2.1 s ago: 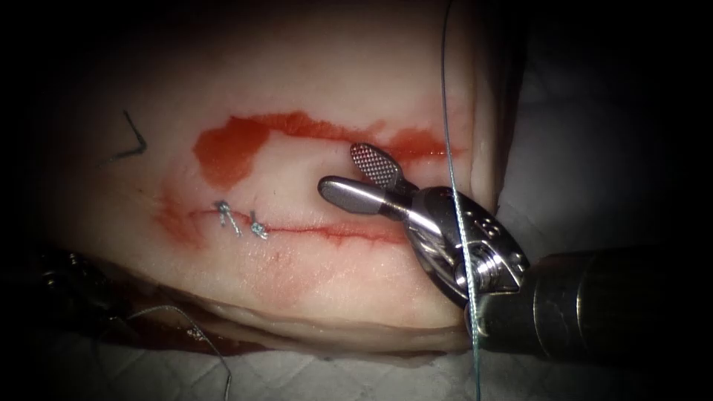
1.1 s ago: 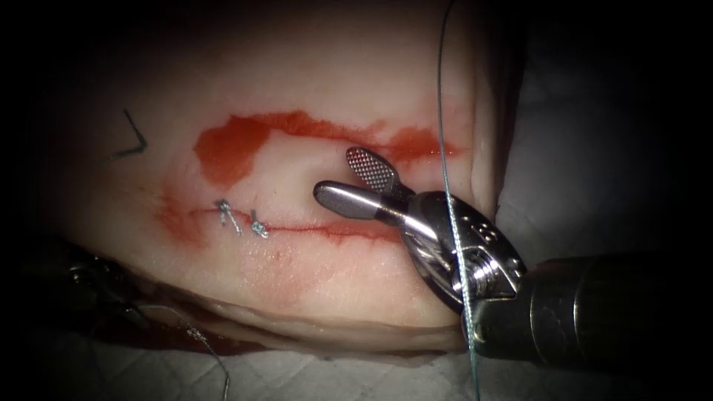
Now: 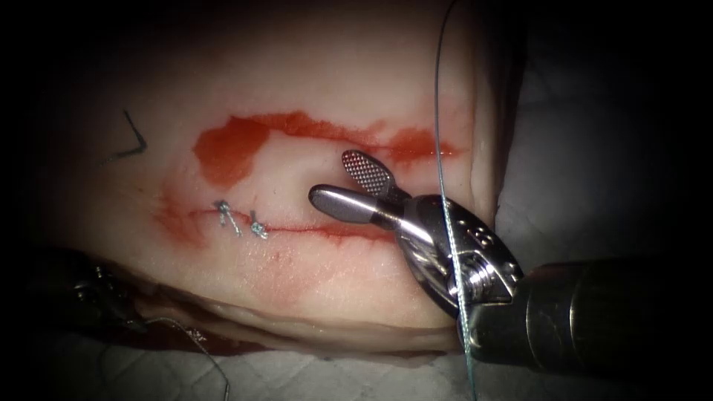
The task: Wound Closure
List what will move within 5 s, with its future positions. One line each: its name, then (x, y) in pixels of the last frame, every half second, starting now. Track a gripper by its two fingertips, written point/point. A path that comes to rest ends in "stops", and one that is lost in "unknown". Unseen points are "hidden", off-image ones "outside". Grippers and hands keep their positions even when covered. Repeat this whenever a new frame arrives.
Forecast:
curved suture needle: (226, 397) (216, 396) (218, 378) (253, 288) (298, 216) (321, 232) (324, 236) stops
green suture thread: (447, 206) (447, 206) (410, 216) (266, 250) (255, 222) (226, 216) (214, 212) stops
left gripper: (147, 324)/(141, 331) (125, 345)/(119, 352) (131, 321)/(127, 331) (130, 157)/(130, 169) (179, 62)/(180, 70) (201, 76)/(202, 84) (171, 114)/(168, 122) (182, 129)/(179, 137) (210, 158)/(207, 162) (264, 262)/(258, 247) (338, 291)/(328, 293)
right gripper: (310, 194)/(345, 154) (309, 194)/(345, 153) (309, 193)/(343, 152) (309, 191)/(344, 150) (314, 172)/(350, 134) (335, 127)/(371, 91) (372, 131)/(406, 96) outside outside (483, 33)/(535, 0) (410, 74)/(461, 32)

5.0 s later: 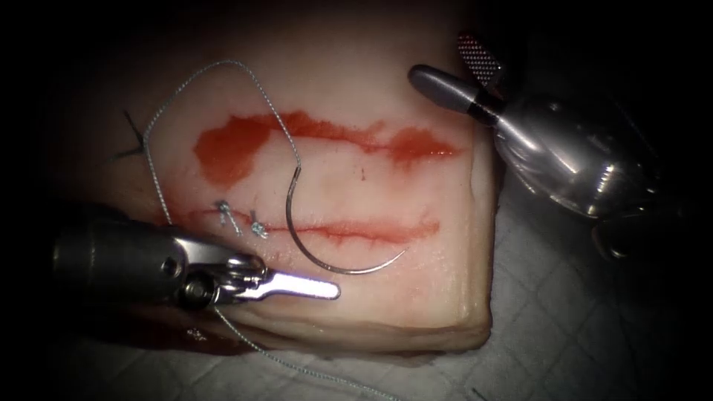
curved suture needle: (325, 236) (328, 235) (329, 239) (319, 260) (312, 270) (311, 270) (309, 268) (307, 266) (309, 269) (315, 279) (321, 290)
green suture thread: (212, 212) (210, 213) (209, 214) (209, 216) (209, 217) (212, 213) (218, 202) (225, 190) (227, 186) (225, 190) (223, 195)
left gripper: (338, 291)/(328, 293) (338, 239)/(312, 269) (340, 233)/(320, 260) (340, 212)/(306, 257) (328, 229)/(287, 277) (314, 265)/(289, 289) (313, 258)/(296, 274) (311, 250)/(303, 260) (314, 248)/(311, 253) (323, 255)/(319, 260) (332, 263)/(328, 267)
right gripper: (410, 74)/(461, 32) (403, 78)/(456, 38) (395, 82)/(450, 42) (390, 85)/(445, 43) (388, 85)/(443, 44) (385, 106)/(434, 62) (378, 157)/(414, 105) (371, 208)/(393, 149) (357, 237)/(369, 182) (331, 235)/(339, 198) (306, 233)/(310, 215)

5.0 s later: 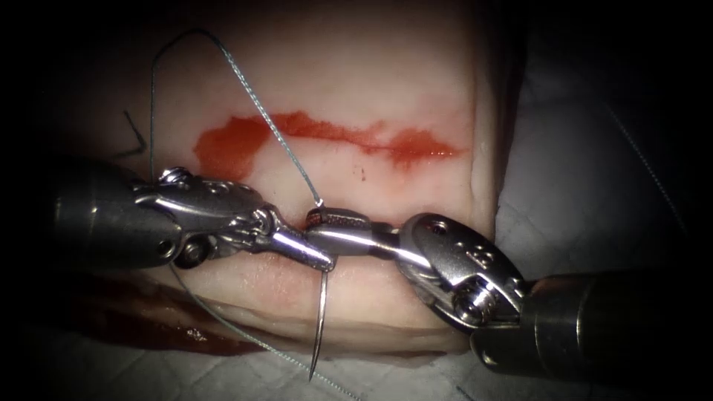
curved suture needle: (321, 290) (322, 300) (321, 303) (323, 249) (328, 163) (328, 141) (326, 135) (321, 134) (312, 140) (304, 148) (293, 156)
green suture thread: (223, 195) (226, 198) (230, 199) (238, 198) (249, 200) (249, 200) (247, 200) (241, 200) (229, 196) (218, 193) (205, 202)
left gripper: (332, 263)/(328, 267) (334, 276)/(330, 282) (330, 282)/(327, 290) (259, 224)/(241, 248) (142, 132)/(98, 182) (192, 163)/(158, 202) (284, 225)/(270, 244) (326, 264)/(323, 272) (304, 273)/(302, 281) stops
right gripper: (306, 233)/(310, 215) (306, 241)/(314, 196) (304, 241)/(311, 206) (317, 187)/(324, 170) (337, 104)/(350, 88) (338, 82)/(352, 65) (335, 76)/(349, 58) (326, 76)/(338, 57) (306, 86)/(316, 67) (287, 98)/(293, 79) (271, 115)/(275, 96)

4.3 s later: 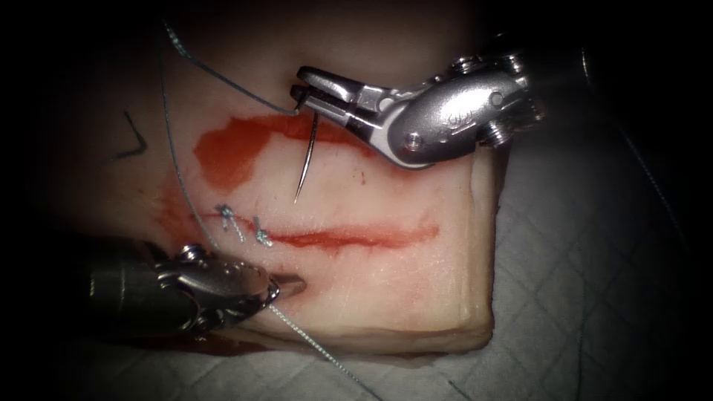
curved suture needle: (309, 145) (297, 153) (286, 161) (275, 169) (272, 176) (275, 180) (275, 186) (272, 200) (272, 203) (276, 198) (280, 196)
green suture thread: (223, 189) (210, 199) (197, 208) (184, 217) (184, 223) (184, 228) (182, 234) (182, 240) (182, 241) (183, 233) (178, 208)
right gripper: (293, 91)/(300, 72) (277, 108)/(282, 89) (262, 125)/(265, 107) (246, 141)/(247, 124) (241, 151)/(242, 134) (243, 159)/(244, 141) (241, 167)/(242, 149) (235, 184)/(234, 167) (234, 187)/(233, 170) (240, 178)/(239, 161) (245, 165)/(246, 148)

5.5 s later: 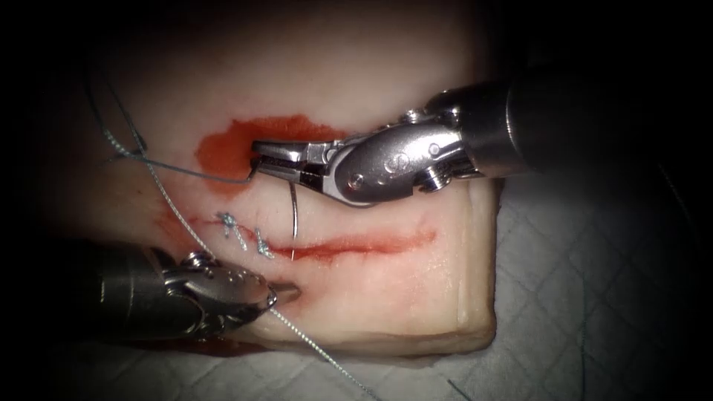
curved suture needle: (284, 203) (285, 206) (290, 207) (294, 208) (297, 210) (294, 217) (291, 224) (296, 248) (252, 201) hidden (245, 156)
green suture thread: (178, 200) (180, 200) (204, 197) (227, 193) (244, 189) (240, 189) (235, 189) (203, 225) (182, 234) (197, 219) (213, 215)
left gripper: (299, 290)/(296, 296) (297, 288)/(295, 295) (295, 263)/(279, 296) (293, 238)/(263, 297) (292, 221)/(254, 296) (300, 240)/(277, 290) (308, 259)/(300, 284) (316, 273)/(313, 290) (269, 191)/(267, 201) outside (262, 198)/(260, 226)
right gripper: (253, 164)/(254, 146) (254, 164)/(255, 145) (268, 162)/(270, 146) (282, 160)/(285, 146) (292, 160)/(297, 148) (287, 169)/(296, 151) (283, 178)/(294, 154) (277, 194)/(306, 147) (283, 187)/(316, 133) (299, 166)/(333, 112) (333, 125)/(371, 89)

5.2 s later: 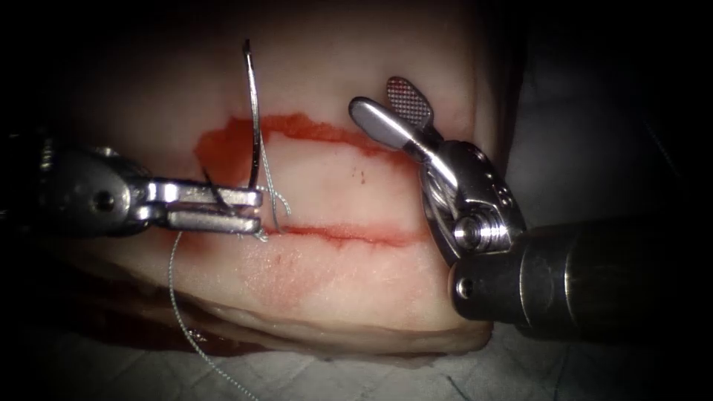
curved suture needle: (245, 156) (291, 206) (301, 227) (300, 250) (299, 265) (306, 270) (308, 250) (309, 214) (316, 208) (322, 202) (326, 198)
green suture thread: (217, 217) (237, 203) (244, 201) (242, 205) (241, 209) (245, 210) (244, 204) (246, 198) (241, 199) (235, 200) (232, 200)
left gripper: (262, 198)/(260, 226) (310, 273)/(306, 292) (320, 301)/(314, 319) (320, 323)/(313, 341) (318, 335)/(309, 354) (324, 340)/(312, 363) (317, 317)/(299, 353) (254, 283)/(248, 305) (268, 266)/(264, 283) (282, 250)/(280, 262) (291, 239)/(290, 248)
right gripper: (351, 104)/(391, 79) (346, 179)/(369, 159) (324, 228)/(342, 208) (309, 243)/(321, 221) (305, 242)/(310, 222) (290, 234)/(294, 216) (287, 203)/(288, 190) (302, 160)/(306, 144) (307, 154)/(312, 136) (313, 148)/(319, 128) (316, 144)/(323, 124)

